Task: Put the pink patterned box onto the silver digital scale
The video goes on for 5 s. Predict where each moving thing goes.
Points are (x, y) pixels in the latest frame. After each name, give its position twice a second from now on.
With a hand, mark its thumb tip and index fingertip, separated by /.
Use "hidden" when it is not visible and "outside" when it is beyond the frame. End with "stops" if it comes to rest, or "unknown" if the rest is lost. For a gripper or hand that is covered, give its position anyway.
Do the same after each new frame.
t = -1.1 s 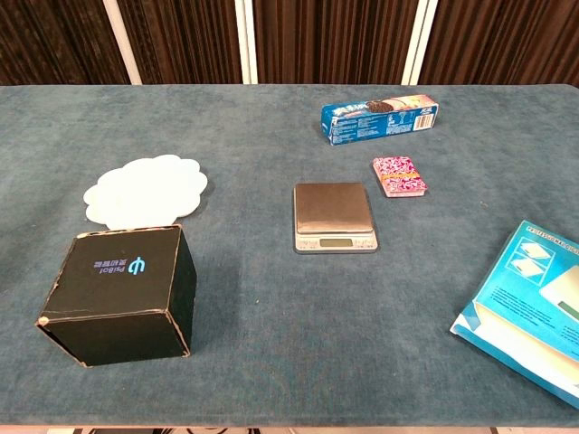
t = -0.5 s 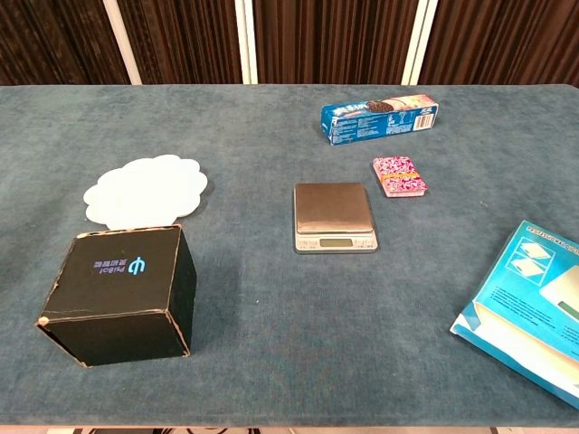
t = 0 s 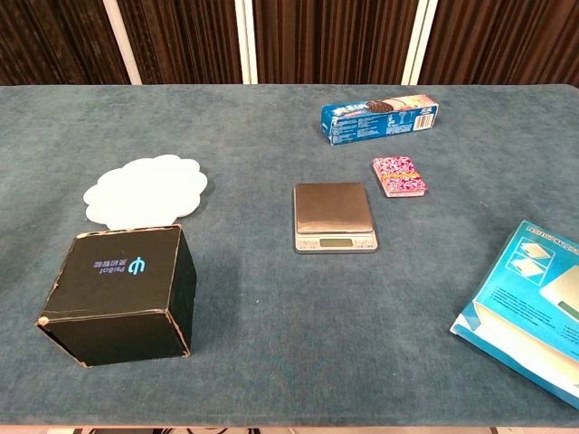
pink patterned box: (400, 176) (400, 176) (400, 176) (400, 176) (400, 176) (399, 177) (398, 178) (378, 171) (327, 172) (317, 190) (333, 199)
robot hand: outside (528, 190)/(455, 95) (451, 179)/(400, 108) (441, 196)/(394, 129) (423, 193)/(385, 138) (413, 197)/(377, 146) (407, 197)/(373, 147) (388, 189)/(353, 139) (337, 192)/(299, 137) (327, 212)/(289, 156) (348, 219)/(305, 166)

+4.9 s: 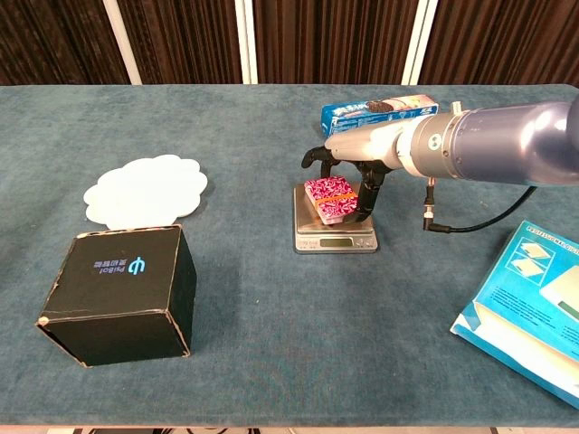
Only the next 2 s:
robot hand: (346, 219)/(304, 166) (358, 219)/(311, 165) (407, 182)/(350, 115) outside outside

